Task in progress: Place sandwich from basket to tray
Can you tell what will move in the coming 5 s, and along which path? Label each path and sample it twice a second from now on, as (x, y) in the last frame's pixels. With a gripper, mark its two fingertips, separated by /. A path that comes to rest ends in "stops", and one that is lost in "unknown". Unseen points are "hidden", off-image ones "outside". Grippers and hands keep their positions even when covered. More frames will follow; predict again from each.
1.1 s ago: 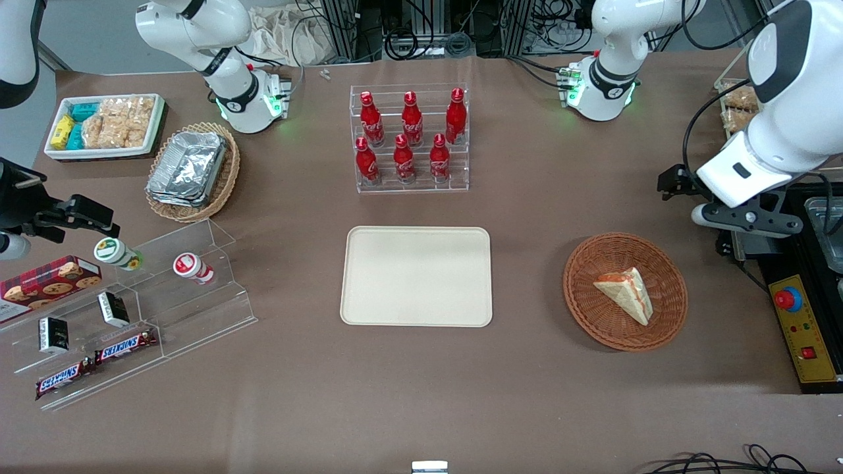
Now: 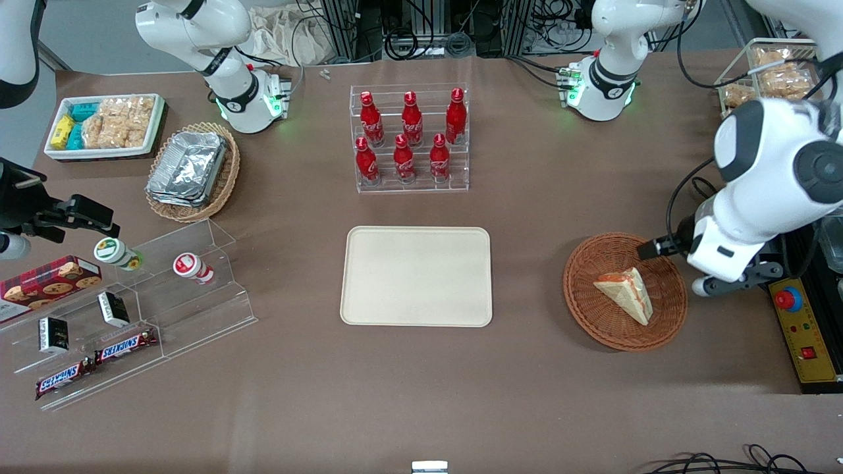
triangular sandwich: (627, 294) (627, 294) (627, 294) (627, 294) (627, 294) (626, 296) (629, 300) (636, 292) (565, 263) (479, 273) (475, 277)
gripper: (645, 262)/(687, 250) (633, 287)/(665, 266) (623, 298)/(652, 275) (619, 296)/(647, 274) (619, 298)/(645, 275) (619, 297)/(634, 281) (623, 303)/(628, 295) (645, 292)/(651, 285) (552, 250)/(561, 246) (473, 261)/(481, 261) (472, 267)/(479, 267)

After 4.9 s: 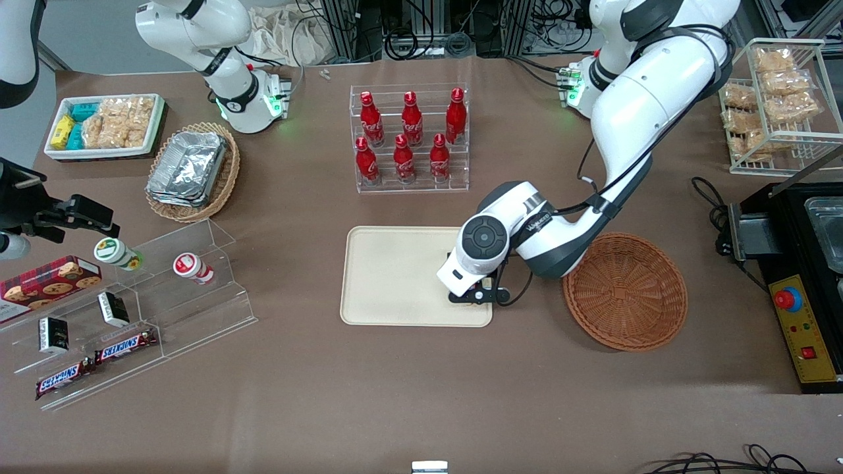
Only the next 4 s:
gripper: (471, 267)/(479, 267) (470, 267)/(477, 267) (464, 267)/(484, 267) (460, 274)/(496, 271) (511, 267)/(553, 258) (559, 253)/(605, 241) (592, 249)/(640, 240) (594, 253)/(641, 245) (624, 241)/(672, 240)

